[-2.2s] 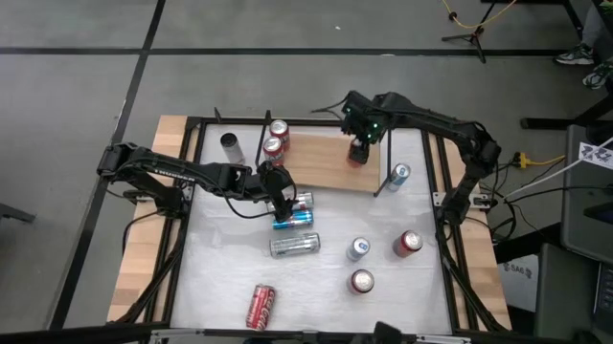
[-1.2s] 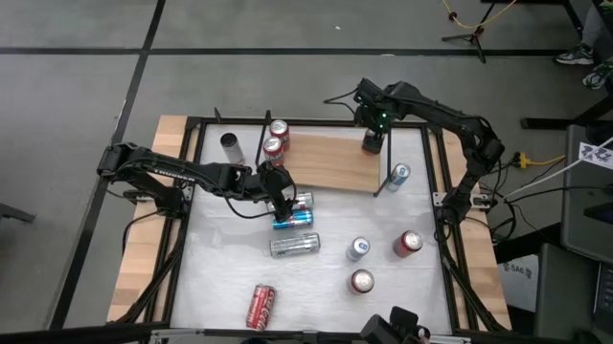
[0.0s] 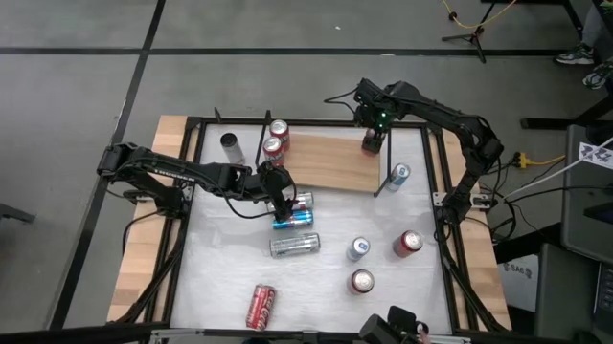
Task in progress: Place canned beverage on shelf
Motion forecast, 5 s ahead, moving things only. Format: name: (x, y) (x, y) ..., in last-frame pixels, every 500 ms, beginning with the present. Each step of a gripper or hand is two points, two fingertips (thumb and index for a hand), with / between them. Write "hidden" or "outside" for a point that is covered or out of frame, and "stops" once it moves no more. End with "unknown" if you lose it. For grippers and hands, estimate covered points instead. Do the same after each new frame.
robot's right gripper: (368, 147)/(375, 128) (365, 145)/(373, 126) (356, 143)/(362, 123) (347, 188)/(346, 164) (364, 258)/(352, 231) (374, 291)/(359, 262) (371, 301)/(356, 272) (369, 302)/(355, 275) (369, 299)/(354, 273) stops

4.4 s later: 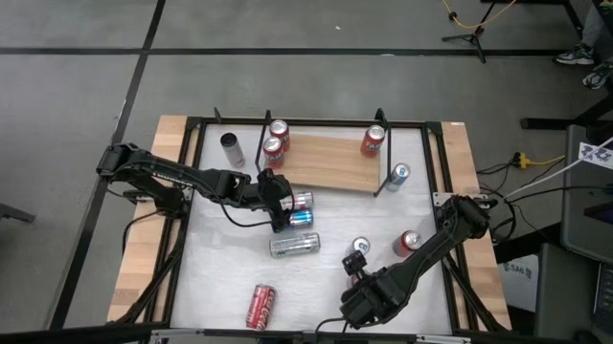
red soda can: (360, 282) (360, 282) (360, 282) (360, 282) (360, 282) hidden (347, 282) (338, 220) (337, 150) (349, 139) (351, 140)
robot's right gripper: (368, 297)/(353, 272) (368, 297)/(353, 273) (369, 293)/(355, 270) (369, 293)/(355, 270) (370, 293)/(359, 276) (375, 303)/(362, 284) (360, 287)/(346, 265) (338, 226)/(329, 205) (342, 158)/(340, 139) (352, 145)/(349, 129) (354, 147)/(352, 131)

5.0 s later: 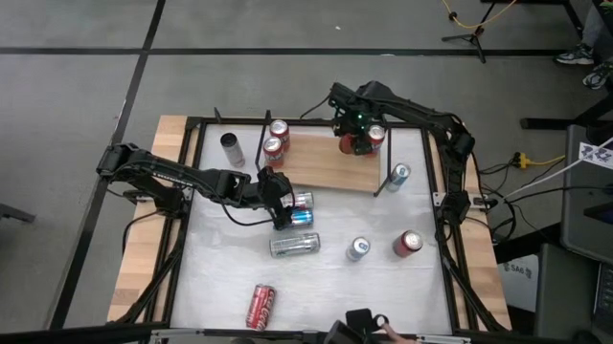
hand on the right: (388, 342)/(383, 324) (392, 339)/(386, 318) (393, 334)/(385, 313) (391, 333)/(383, 312) (390, 332)/(382, 310) (390, 332)/(382, 310) (392, 332)/(382, 310) (396, 334)/(385, 311) (406, 337)/(398, 318) (414, 340)/(410, 324) outside
robot's right gripper: (354, 147)/(352, 131) (356, 144)/(354, 128) (354, 142)/(352, 126) (357, 145)/(354, 130) (357, 146)/(354, 129) (358, 146)/(355, 129) (358, 144)/(355, 127) (360, 145)/(356, 127) (363, 137)/(360, 118) (370, 143)/(368, 122) (390, 198)/(384, 174)

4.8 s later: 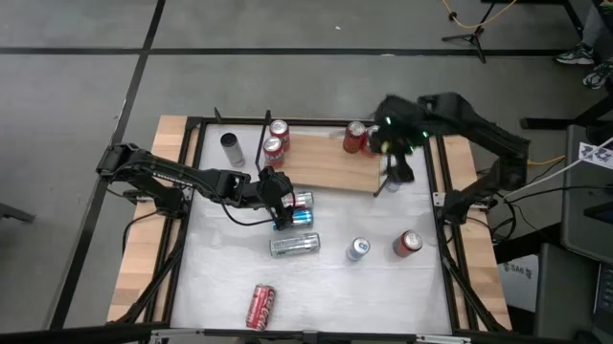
red soda can: (407, 244) (407, 244) (407, 244) (407, 244) (407, 244) (407, 244) (407, 245) (406, 254) (403, 243) (386, 197) (366, 165)
robot's right gripper: (380, 176)/(375, 154) (407, 220)/(405, 197) (412, 245)/(414, 223) (415, 254)/(417, 232) (411, 252)/(414, 230) (409, 253)/(411, 231) (407, 253)/(410, 233) (409, 262)/(410, 243) (410, 252)/(409, 230) (388, 203)/(391, 180) (363, 167)/(367, 148)

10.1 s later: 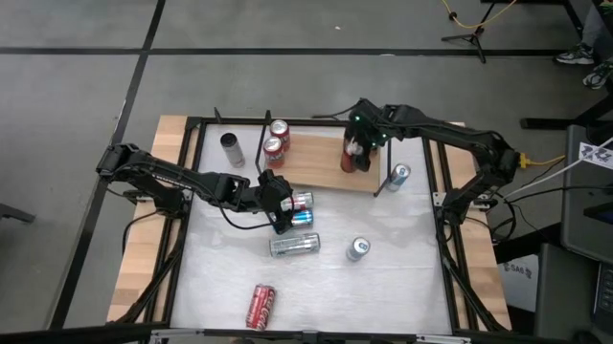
robot's left gripper: (293, 192)/(301, 211) (293, 189)/(301, 208) (299, 185)/(307, 204) (277, 196)/(285, 215) (259, 197)/(272, 211) (263, 195)/(273, 212) (269, 197)/(275, 215) (271, 196)/(277, 213) (272, 198)/(277, 211) (271, 201)/(276, 214) (263, 194)/(266, 209)
robot's right gripper: (349, 161)/(355, 141) (345, 166)/(348, 145) (341, 195)/(338, 171) (346, 224)/(337, 198) (345, 228)/(335, 202) (340, 227)/(331, 201) (340, 227)/(331, 201) (340, 227)/(331, 201) (340, 227)/(330, 201) (338, 227)/(329, 200) (334, 222)/(326, 195)

